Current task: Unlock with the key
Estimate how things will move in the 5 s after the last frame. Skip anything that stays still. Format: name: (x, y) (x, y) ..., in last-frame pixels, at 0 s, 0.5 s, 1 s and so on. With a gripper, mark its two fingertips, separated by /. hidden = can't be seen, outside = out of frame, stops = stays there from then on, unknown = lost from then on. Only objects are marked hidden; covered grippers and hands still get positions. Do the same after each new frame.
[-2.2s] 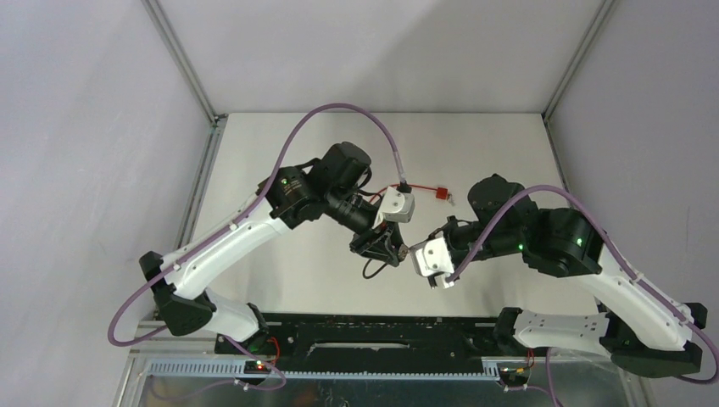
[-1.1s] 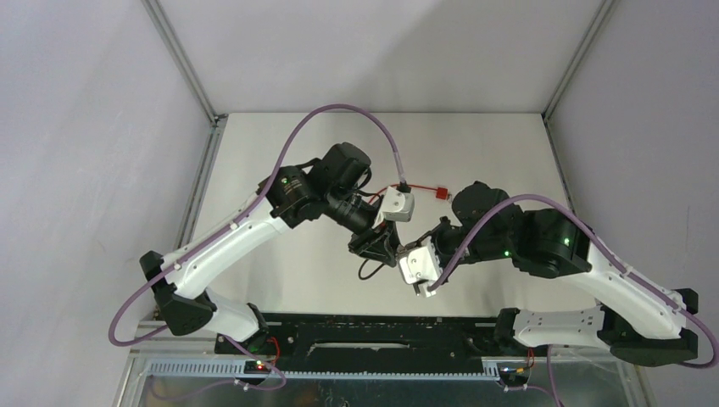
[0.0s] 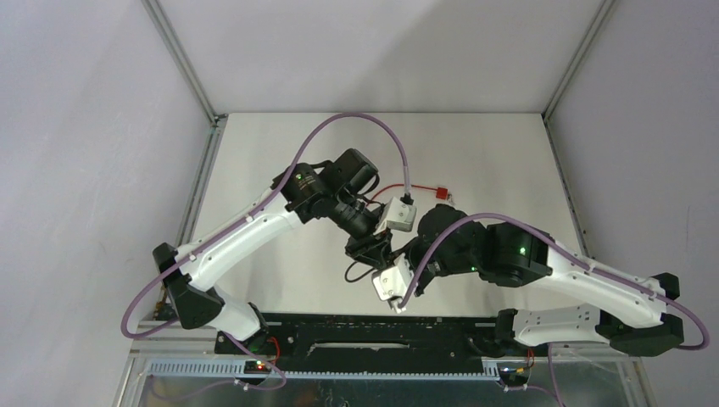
black cable lock: (370, 266) (372, 258) (372, 257) (373, 256) (371, 249) (375, 232) (382, 218) (394, 207) (401, 199) (396, 197) (392, 194)
robot's left gripper: (390, 260)/(387, 270) (390, 251)/(387, 262) (391, 250)/(388, 261) (392, 249)/(389, 260) (393, 246)/(390, 257) (392, 226)/(394, 236) (391, 210)/(392, 221) (390, 198)/(392, 210) stops
robot's right gripper: (392, 259)/(390, 256) (404, 253)/(401, 240) (398, 256)/(395, 247) (396, 252)/(394, 247) (395, 245)/(394, 242) (397, 223)/(397, 221) (398, 212)/(398, 212) (404, 211)/(407, 199) (398, 200)/(402, 192) (394, 200)/(397, 193) (385, 205)/(389, 198)

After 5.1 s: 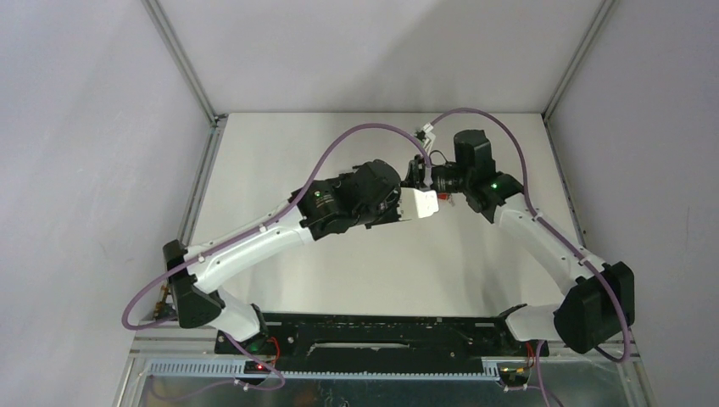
black cable lock: (391, 193) (390, 190) (392, 187) (404, 190) (407, 185) (409, 184) (409, 184) (407, 184) (403, 186) (398, 188) (397, 188)
robot's left gripper: (387, 198)/(389, 210) (383, 194)/(385, 205) (385, 179)/(392, 215) (381, 173)/(387, 210) (393, 184)/(395, 195) (394, 183)/(397, 201) (397, 192)/(397, 192) (395, 177)/(395, 206) (393, 191)/(393, 191) (390, 182)/(387, 212) (359, 189)/(355, 226)
robot's right gripper: (383, 205)/(387, 200) (380, 201)/(381, 201) (393, 195)/(394, 195) (404, 195)/(404, 194) (407, 192)/(407, 191) (408, 192)/(409, 191) (408, 192)/(409, 191) (408, 192)/(409, 191) (409, 193)/(409, 192) (411, 192)/(412, 191) (429, 180)/(431, 179)

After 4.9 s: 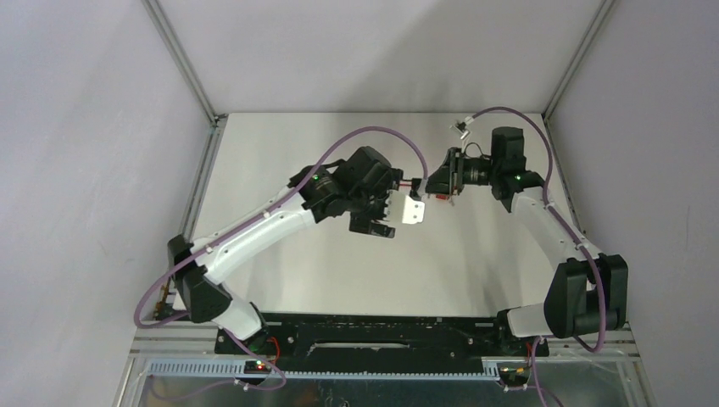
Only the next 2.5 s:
black cable lock: (395, 188) (402, 190) (396, 210) (393, 220) stops
robot's left gripper: (378, 183)/(374, 220) (325, 214)/(319, 250) (326, 212)/(322, 248) (324, 198)/(329, 233) (257, 168)/(289, 185) (234, 186)/(271, 187)
robot's right gripper: (418, 187)/(419, 186) (437, 187)/(439, 187) (428, 207)/(430, 208) (421, 211)/(436, 218) (459, 191)/(485, 184) (478, 204)/(512, 189)

